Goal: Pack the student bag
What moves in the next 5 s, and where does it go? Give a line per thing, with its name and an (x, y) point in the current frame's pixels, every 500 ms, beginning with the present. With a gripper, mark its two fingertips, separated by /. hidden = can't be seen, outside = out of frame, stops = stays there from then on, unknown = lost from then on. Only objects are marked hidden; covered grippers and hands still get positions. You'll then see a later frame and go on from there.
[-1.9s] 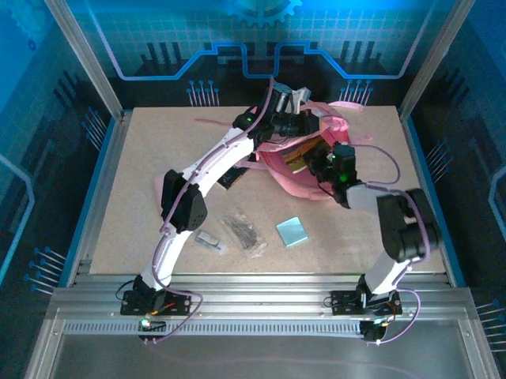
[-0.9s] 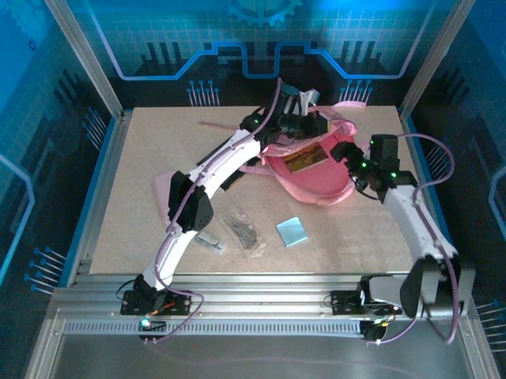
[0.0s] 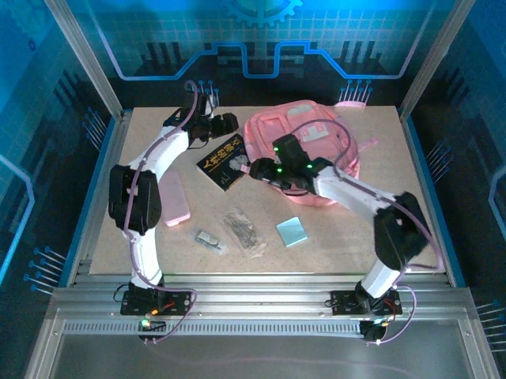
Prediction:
black book with yellow lettering: (226, 162) (225, 163) (218, 167) (212, 169) (210, 169) (207, 168) (207, 167) (244, 159) (306, 147) (350, 143) (367, 151)
robot's left gripper: (217, 131)/(235, 125) (204, 155)/(221, 149) (198, 178)/(210, 173) (195, 185)/(207, 180) (193, 186)/(206, 181) (193, 186)/(206, 181) (195, 186)/(207, 181) (195, 185)/(214, 176) (233, 152)/(254, 146) (298, 161)/(318, 171) (323, 181)/(333, 190)
robot's right gripper: (254, 172)/(270, 178) (231, 176)/(244, 183) (226, 168)/(238, 175) (225, 168)/(233, 173) (222, 166)/(229, 171) (215, 165)/(222, 168) (213, 180)/(219, 181) (221, 180)/(224, 181) (275, 159)/(279, 160) (367, 166)/(371, 168) (378, 178)/(381, 181)

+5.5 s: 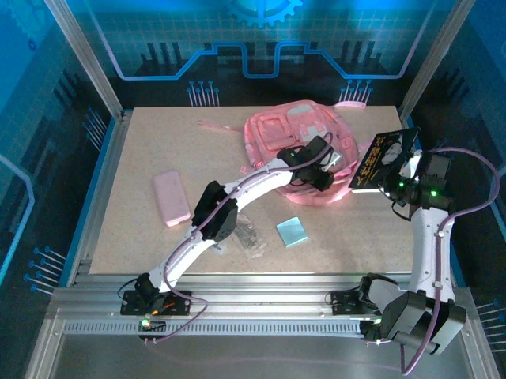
pink backpack: (302, 152) (299, 147) (296, 143) (296, 145) (297, 146) (298, 147) (299, 147) (300, 146) (300, 146) (298, 147) (295, 146)
black book with yellow lettering: (384, 159) (378, 162) (371, 171) (367, 169) (363, 170) (341, 176) (306, 162) (295, 145) (293, 138) (294, 139) hidden
robot's left gripper: (324, 180)/(327, 182) (319, 170)/(319, 170) (317, 164)/(317, 164) (319, 163)/(321, 163) (319, 162)/(319, 162) (316, 126)/(317, 126) (315, 120)/(315, 120) (312, 112)/(312, 112) (310, 109)/(311, 109) (319, 126)/(319, 126) (269, 128)/(285, 126)
robot's right gripper: (375, 177)/(379, 180) (371, 179)/(374, 182) (365, 186)/(367, 190) (361, 185)/(364, 188) (360, 186)/(363, 188) (341, 193)/(343, 196) (303, 169)/(304, 171) (288, 152)/(290, 154) (298, 146)/(308, 157) (337, 147)/(353, 157) (318, 172)/(337, 179)

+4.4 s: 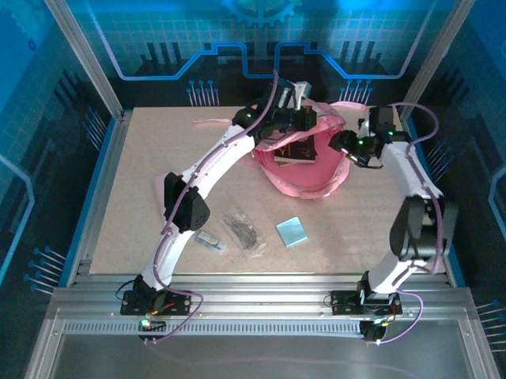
robot's left gripper: (315, 119)/(315, 119) (291, 136)/(308, 135) (231, 147)/(244, 138) (247, 142)/(249, 140) (255, 144)/(256, 144) (263, 148)/(264, 147) (264, 151)/(264, 151) (264, 152)/(264, 151) (266, 150)/(267, 149) (269, 149)/(269, 149) (254, 137)/(254, 137)
robot's right gripper: (331, 146)/(345, 156) (330, 166)/(349, 174) (295, 183)/(313, 188) (292, 182)/(310, 187) (261, 194)/(275, 197) (262, 184)/(272, 186) (269, 172)/(280, 174) (275, 171)/(276, 171) (278, 173)/(278, 173) (290, 183)/(291, 183) (310, 196)/(311, 196)

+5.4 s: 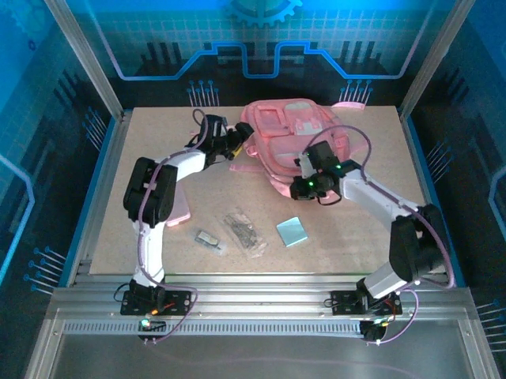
pink backpack: (296, 147) (288, 147) (288, 147) (284, 144) (275, 143) (267, 143) stops
robot's left gripper: (241, 147)/(252, 132) (242, 176)/(252, 160) (260, 169)/(260, 168) (244, 162)/(245, 160) (213, 160)/(226, 142) (225, 176)/(235, 155) (238, 174)/(238, 174) (233, 173)/(234, 173) (230, 176)/(235, 169) (232, 153)/(249, 143) (245, 173)/(262, 162)
robot's right gripper: (293, 194)/(293, 194) (261, 183)/(262, 183) (269, 192)/(270, 192) (310, 190)/(310, 190) (289, 187)/(289, 187) (251, 178)/(251, 178) (273, 193)/(273, 193) (312, 184)/(313, 184) (314, 176)/(323, 175) (301, 157)/(318, 158) (291, 154)/(308, 156)

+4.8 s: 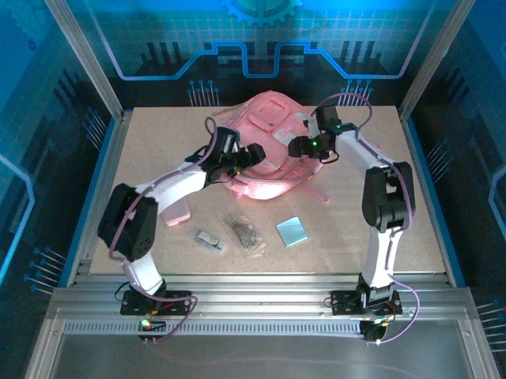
robot's left gripper: (245, 164)/(262, 155) (238, 169)/(254, 158) (227, 149)/(245, 141) (254, 155)/(273, 152) (275, 175)/(289, 173) (267, 172)/(275, 172) (270, 173)/(270, 173) (270, 171)/(270, 171) (263, 168)/(263, 168) (269, 171)/(278, 171) (266, 168)/(276, 169)
robot's right gripper: (292, 153)/(308, 154) (287, 163)/(302, 166) (278, 163)/(291, 167) (315, 159)/(333, 168) (317, 169)/(318, 169) (309, 173)/(310, 173) stops

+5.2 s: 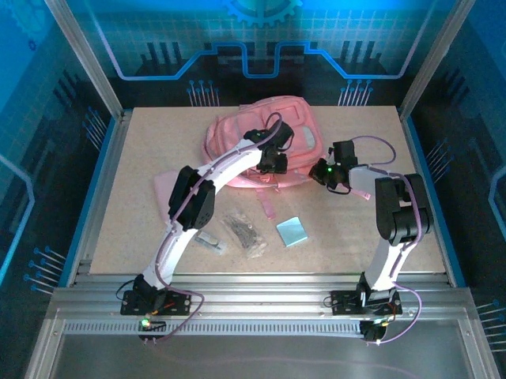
pink backpack: (264, 143) (264, 143) (264, 143) (264, 143) (265, 147) (266, 150) (269, 151) (274, 151) (278, 151) stops
robot's left gripper: (271, 170)/(280, 171) (268, 175)/(280, 175) (269, 178)/(272, 179) (271, 174)/(271, 174) (269, 178)/(269, 178) (257, 183)/(258, 183) (243, 177)/(243, 177) (273, 170)/(279, 169) (264, 188)/(266, 188) (261, 189)/(274, 189) (269, 178)/(281, 178)
robot's right gripper: (311, 174)/(311, 174) (311, 175)/(311, 175) (310, 175)/(311, 175) (312, 175)/(312, 175) (312, 177)/(313, 178) (317, 175)/(317, 175) (336, 162)/(336, 163) (330, 152)/(339, 157) (301, 166)/(311, 174) (300, 167)/(301, 167) (303, 157)/(303, 158)

